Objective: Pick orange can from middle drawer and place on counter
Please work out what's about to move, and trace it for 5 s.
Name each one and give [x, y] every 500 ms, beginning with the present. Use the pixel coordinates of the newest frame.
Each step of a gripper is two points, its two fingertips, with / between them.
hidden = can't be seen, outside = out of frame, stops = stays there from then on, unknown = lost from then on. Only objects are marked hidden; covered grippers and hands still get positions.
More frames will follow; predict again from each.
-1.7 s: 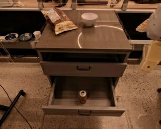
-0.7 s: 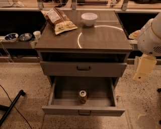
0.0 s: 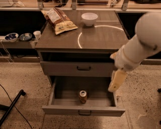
robot gripper with yellow fingers: [110, 91]/[110, 57] [102, 95]/[105, 64] [99, 99]/[102, 71] [98, 102]/[100, 77] [94, 104]/[97, 79] [91, 103]/[95, 78] [88, 102]/[93, 78] [84, 101]/[90, 78] [81, 101]/[87, 78] [81, 98]/[84, 81] [80, 96]/[82, 84]

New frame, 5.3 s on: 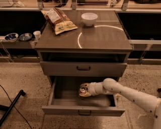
orange can: [83, 92] [84, 92] [85, 93] [91, 88] [99, 80] [103, 69] [108, 58] [105, 57] [102, 47] [99, 35] [98, 25]
robot gripper with yellow fingers: [80, 95]/[80, 86] [82, 96]/[82, 85] [83, 97]/[82, 85] [88, 92]/[88, 80] [96, 83]/[95, 70] [100, 71]/[99, 59] [104, 59]/[104, 47] [102, 58]/[101, 46] [99, 48]/[98, 36] [96, 35]/[96, 24] [95, 24]/[96, 13]

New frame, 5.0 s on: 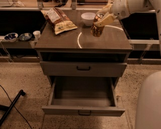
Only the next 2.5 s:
orange can: [98, 25] [95, 24] [94, 27] [93, 30] stops
robot gripper with yellow fingers: [95, 24]/[96, 13] [92, 23]/[94, 13] [90, 26]/[93, 16] [89, 30]/[93, 18] [90, 32]/[95, 15] [92, 34]/[97, 13]

